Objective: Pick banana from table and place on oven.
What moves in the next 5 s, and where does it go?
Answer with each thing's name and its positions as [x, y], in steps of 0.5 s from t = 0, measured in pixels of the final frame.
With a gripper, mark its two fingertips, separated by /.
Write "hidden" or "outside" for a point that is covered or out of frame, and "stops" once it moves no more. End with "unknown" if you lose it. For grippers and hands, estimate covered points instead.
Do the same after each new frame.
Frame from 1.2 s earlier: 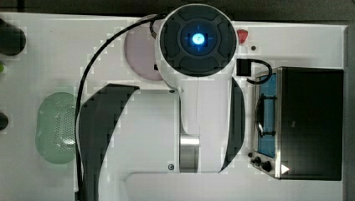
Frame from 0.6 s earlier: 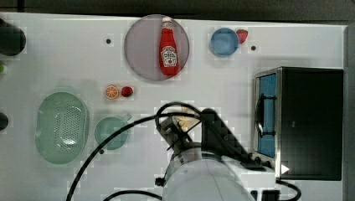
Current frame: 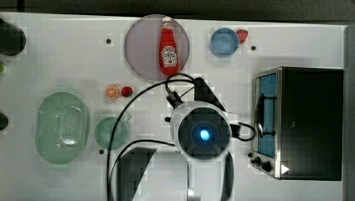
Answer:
gripper: [196, 130]/[178, 105] [199, 135]/[186, 115] [193, 135]/[180, 117] [184, 128]/[179, 120] [185, 122]/[180, 115] [189, 110]/[183, 101] [221, 103]/[215, 91] [309, 121]/[304, 110] [325, 141]/[317, 132] [338, 136]/[320, 122] [331, 133]/[304, 114]

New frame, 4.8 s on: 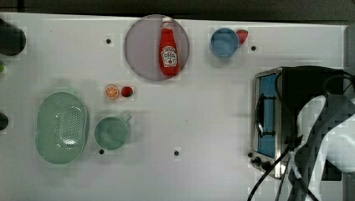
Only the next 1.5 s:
gripper: [340, 132]/[313, 112] [312, 113]/[285, 94] [218, 97]/[193, 74] [197, 121]/[165, 92]

